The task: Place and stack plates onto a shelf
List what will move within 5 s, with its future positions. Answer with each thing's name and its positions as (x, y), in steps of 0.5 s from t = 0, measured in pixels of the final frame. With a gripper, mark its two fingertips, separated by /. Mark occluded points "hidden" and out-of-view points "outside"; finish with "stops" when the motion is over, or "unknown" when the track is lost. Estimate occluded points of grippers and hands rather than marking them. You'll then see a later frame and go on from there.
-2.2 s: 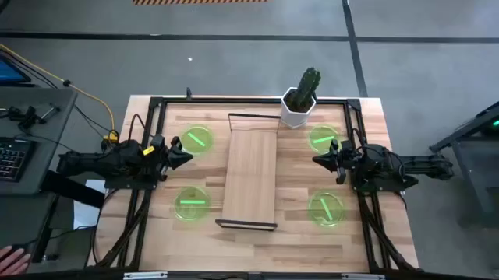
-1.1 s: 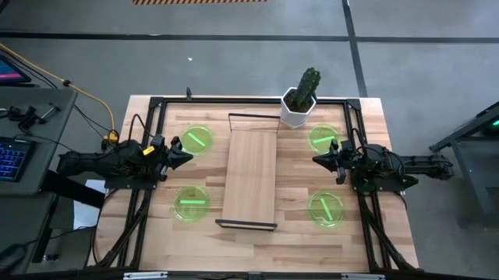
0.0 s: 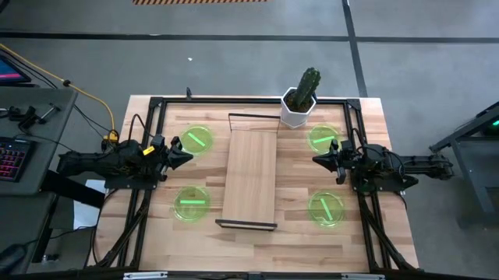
robot's right gripper: (313, 159)/(313, 159) (313, 159)/(313, 159) (314, 157)/(314, 157) (327, 125)/(327, 125) (312, 149)/(319, 152) (321, 155)/(328, 160) (327, 148)/(333, 154) (320, 149)/(327, 154) (330, 154)/(337, 159) (329, 156)/(336, 162) (326, 151)/(332, 157)

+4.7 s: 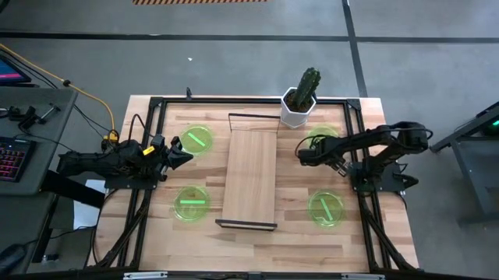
translucent green plate: (323, 140) (326, 138) (328, 137) (329, 137) (330, 137) (330, 138) (326, 138) (312, 153) (308, 156) stops
robot's right gripper: (329, 155)/(335, 160) (324, 149)/(330, 155) (328, 146)/(333, 152) (326, 148)/(333, 154) (327, 141)/(333, 146) (329, 141)/(329, 141) (321, 146)/(321, 146) (304, 163)/(304, 163) (322, 154)/(322, 154) (323, 154)/(329, 155) (320, 154)/(325, 156)

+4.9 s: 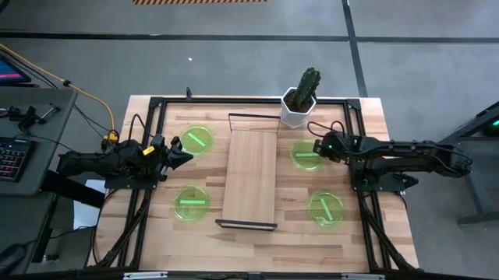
translucent green plate: (307, 156) (302, 153) (297, 151) (296, 150) (296, 150) (296, 150) (297, 149) (298, 148) (298, 151) (291, 154) (277, 152)
robot's right gripper: (319, 154)/(325, 156) (319, 151)/(319, 151) (325, 146)/(325, 146) (316, 142)/(320, 145) (312, 143)/(316, 146) (309, 143)/(314, 146) (312, 146)/(312, 146) (312, 143)/(312, 143) (325, 146)/(325, 146) (295, 148)/(295, 148) (276, 146)/(276, 146)

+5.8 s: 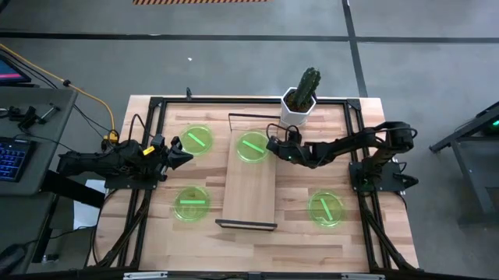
translucent green plate: (196, 140) (196, 140) (196, 140) (196, 140) (196, 140) (196, 140) (196, 140) (197, 140) (200, 140) (211, 148) (228, 162)
robot's left gripper: (193, 157)/(193, 157) (193, 157)/(193, 157) (193, 157)/(193, 157) (187, 152)/(187, 152) (198, 136)/(198, 137) (176, 152)/(183, 151) (174, 149)/(181, 146) (179, 149)/(186, 146) (186, 146)/(186, 146) (183, 135)/(183, 135) (208, 145)/(208, 145)
robot's right gripper: (270, 147)/(270, 147) (271, 149)/(275, 151) (293, 148)/(298, 148) (296, 129)/(297, 127) (290, 132)/(292, 131) (285, 137)/(288, 135) stops

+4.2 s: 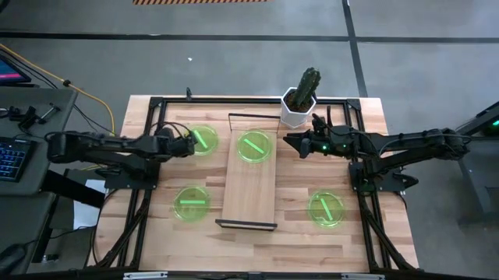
translucent green plate: (201, 140) (218, 154) (234, 168) (248, 183) (253, 187) stops
translucent green plate: (192, 203) (192, 203) (192, 203) (192, 203) (192, 203) (192, 203) (192, 203) (192, 203) (191, 204) (194, 205) (202, 194)
robot's left gripper: (184, 142)/(184, 142) (188, 135)/(188, 135) (221, 160)/(221, 160) (233, 172)/(233, 172) (235, 174)/(236, 174) (224, 165)/(227, 168) (199, 177)/(200, 183) (208, 183)/(207, 189) (206, 190)/(204, 195) (206, 191)/(204, 196) (204, 181)/(203, 181)

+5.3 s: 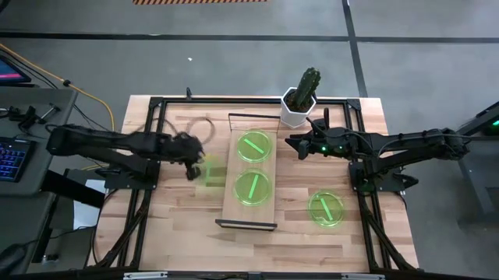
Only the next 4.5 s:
translucent green plate: (207, 173) (231, 148) (250, 142) (253, 142) stops
translucent green plate: (326, 209) (326, 209) (326, 209) (326, 209) (326, 209) (326, 209) (326, 209) (323, 208) (316, 204) (310, 197)
robot's left gripper: (201, 158)/(201, 158) (209, 136)/(209, 136) (231, 142)/(231, 142) (234, 140)/(234, 140) (236, 139)/(239, 139) (239, 139)/(242, 140) (220, 128)/(219, 133) (212, 124)/(212, 129) stops
robot's right gripper: (286, 140)/(290, 137) (286, 140)/(290, 137) (286, 140)/(290, 137) (287, 138)/(291, 136) (287, 138)/(291, 136) (286, 138)/(290, 136) (289, 171)/(292, 169) (320, 212)/(327, 211) (325, 214)/(326, 214) (310, 197)/(310, 197)

